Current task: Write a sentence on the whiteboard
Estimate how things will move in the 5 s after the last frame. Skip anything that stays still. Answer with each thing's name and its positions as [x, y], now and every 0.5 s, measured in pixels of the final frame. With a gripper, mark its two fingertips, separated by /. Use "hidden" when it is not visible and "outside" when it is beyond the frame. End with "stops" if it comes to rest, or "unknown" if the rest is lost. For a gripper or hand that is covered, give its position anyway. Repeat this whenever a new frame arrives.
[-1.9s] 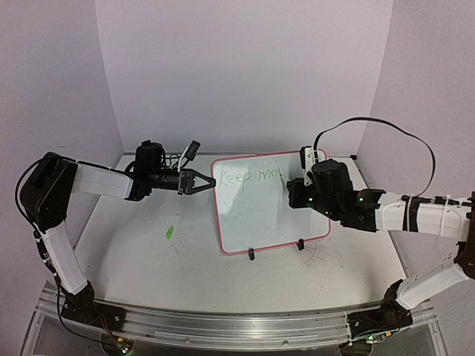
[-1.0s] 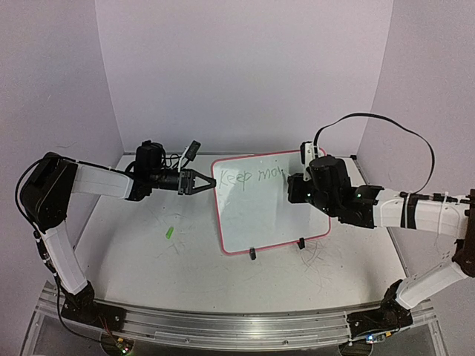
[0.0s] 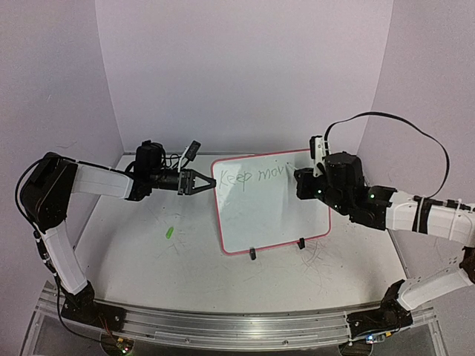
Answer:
robot's right gripper: [297, 173]/[299, 173] [293, 174]/[294, 174] [293, 171]/[295, 171] [295, 172]/[297, 172] [296, 174]/[298, 174] [295, 176]/[296, 176] [295, 179]/[297, 179] [295, 182]/[297, 182] [297, 180]/[298, 180] [298, 175]/[300, 175] [298, 176]/[300, 176]

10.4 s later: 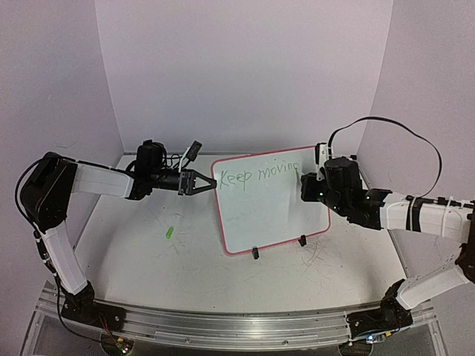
white marker with green tip: [301, 177] [301, 173] [302, 174] [303, 182] [297, 181] [306, 180] [323, 177] [314, 176] [309, 175] [305, 177] [301, 178]
robot's left gripper: [215, 184]/[215, 184] [215, 184]/[215, 185] [215, 184]/[215, 185] [215, 184]/[216, 185] [215, 185]/[216, 185] [215, 184]/[216, 184] [211, 179]/[216, 180] [216, 194]/[226, 194] [215, 192]/[223, 191] [220, 195]/[224, 195] [221, 197]/[223, 197]
robot's right gripper: [304, 178]/[306, 178] [304, 174]/[306, 174] [303, 171]/[305, 171] [305, 183]/[307, 183] [299, 188]/[300, 188] [325, 172]/[327, 172] [322, 180]/[324, 180] [313, 176]/[314, 175] [309, 177]/[310, 176] [305, 179]/[306, 179] [299, 180]/[301, 179]

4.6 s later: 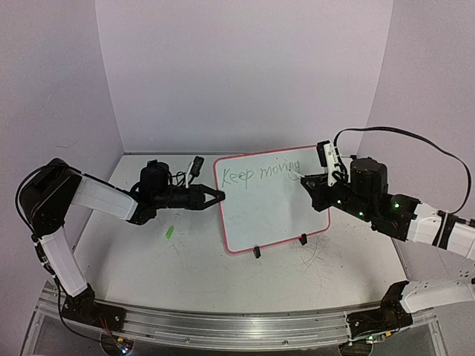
white marker with green tip: [304, 178] [300, 177] [296, 181] [274, 189] [264, 197] [253, 207] [248, 208] [246, 208] [246, 211] [246, 216] [247, 217]
robot's right gripper: [303, 180]/[304, 180] [299, 180]/[301, 179] [298, 181]/[299, 180] [277, 187]/[279, 186] [268, 197]/[269, 196] [252, 209]/[254, 207] [246, 210]/[247, 209] [246, 209]/[248, 208] [245, 211]/[247, 210] [247, 218]/[248, 217] [249, 218]/[250, 217]

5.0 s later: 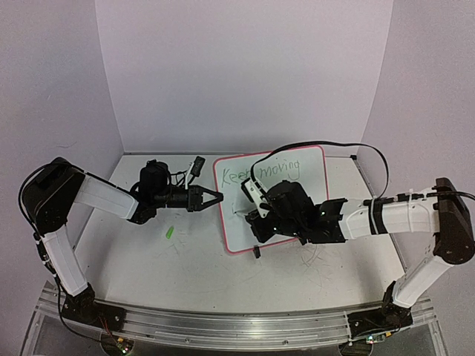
white marker with green tip: [247, 217] [248, 212] [248, 209] [248, 214] [252, 219] [253, 208] [252, 207] [252, 208] [252, 211] [253, 223] [256, 220]
robot's right gripper: [249, 217]/[250, 216] [249, 213]/[251, 212] [249, 209]/[251, 208] [249, 213]/[251, 212] [252, 219]/[254, 218] [255, 208]/[256, 207] [252, 207]/[254, 206] [253, 209]/[255, 208] [253, 210]/[255, 209] [254, 223]/[256, 222] [256, 229]/[258, 228]

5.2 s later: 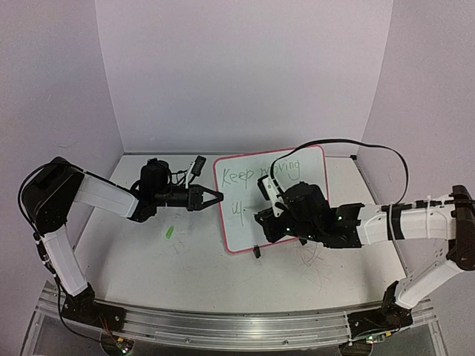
white marker with green tip: [257, 216] [254, 210] [253, 208] [254, 208] [257, 209] [257, 213] [256, 214] [265, 212] [266, 210] [268, 209] [270, 207]
robot's right gripper: [257, 217]/[259, 217] [254, 210]/[256, 209] [254, 209]/[256, 208] [255, 208]/[257, 208] [259, 211]/[261, 210] [258, 213]/[260, 213] [254, 216]/[256, 215] [269, 208]/[271, 207] stops

